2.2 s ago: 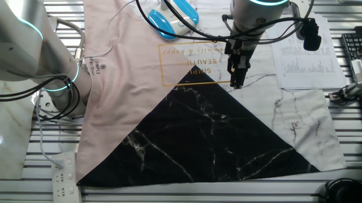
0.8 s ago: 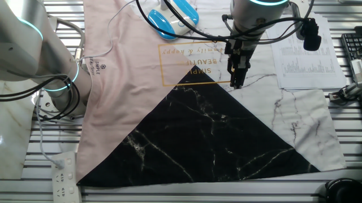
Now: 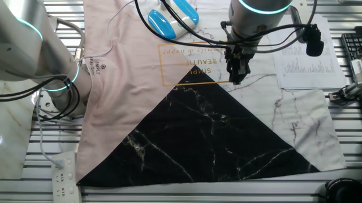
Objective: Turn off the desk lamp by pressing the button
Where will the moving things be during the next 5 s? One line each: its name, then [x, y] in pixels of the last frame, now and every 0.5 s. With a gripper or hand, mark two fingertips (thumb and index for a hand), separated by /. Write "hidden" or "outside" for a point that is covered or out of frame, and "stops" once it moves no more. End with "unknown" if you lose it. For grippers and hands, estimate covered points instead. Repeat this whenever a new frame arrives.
human hand: outside outside outside outside outside outside outside [301, 38]/[296, 27] [242, 34]/[234, 25] [202, 34]/[192, 23] [191, 33]/[182, 24]
gripper: [229, 61]/[232, 81] [230, 70]/[231, 73] [230, 72]/[230, 72] [231, 72]/[231, 72] [230, 71]/[230, 71] [230, 71]/[230, 71] [230, 71]/[230, 71] [231, 69]/[231, 69] stops

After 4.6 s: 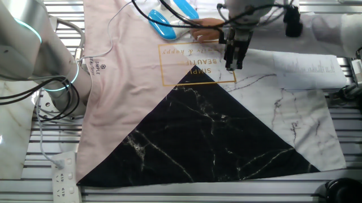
gripper: [230, 68]/[230, 68] [230, 68]/[230, 68] [230, 68]/[230, 68] [230, 66]/[230, 66] [229, 66]/[229, 66] [230, 61]/[230, 61] [228, 51]/[228, 51] stops

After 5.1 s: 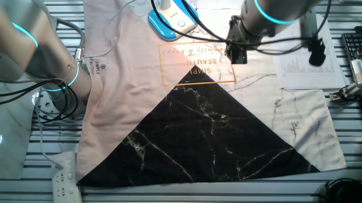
gripper: [227, 53]/[227, 53] [219, 43]/[219, 43] [213, 36]/[213, 36] [212, 34]/[212, 34] [212, 34]/[212, 34] [205, 31]/[205, 31] [193, 27]/[193, 27] [192, 23]/[192, 23] [192, 22]/[192, 22] stops

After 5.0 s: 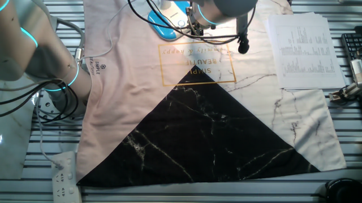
gripper: [189, 21]/[189, 21] [188, 20]/[188, 20] [185, 18]/[185, 18] [183, 20]/[183, 20] [183, 22]/[183, 22] [183, 23]/[183, 23] [181, 23]/[181, 23] [181, 23]/[181, 23] [182, 20]/[182, 20] stops

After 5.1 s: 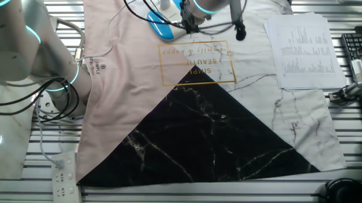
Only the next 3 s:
gripper: [184, 22]/[184, 22] [186, 29]/[186, 29] [193, 33]/[193, 33] [200, 34]/[200, 34] [205, 35]/[205, 35] stops

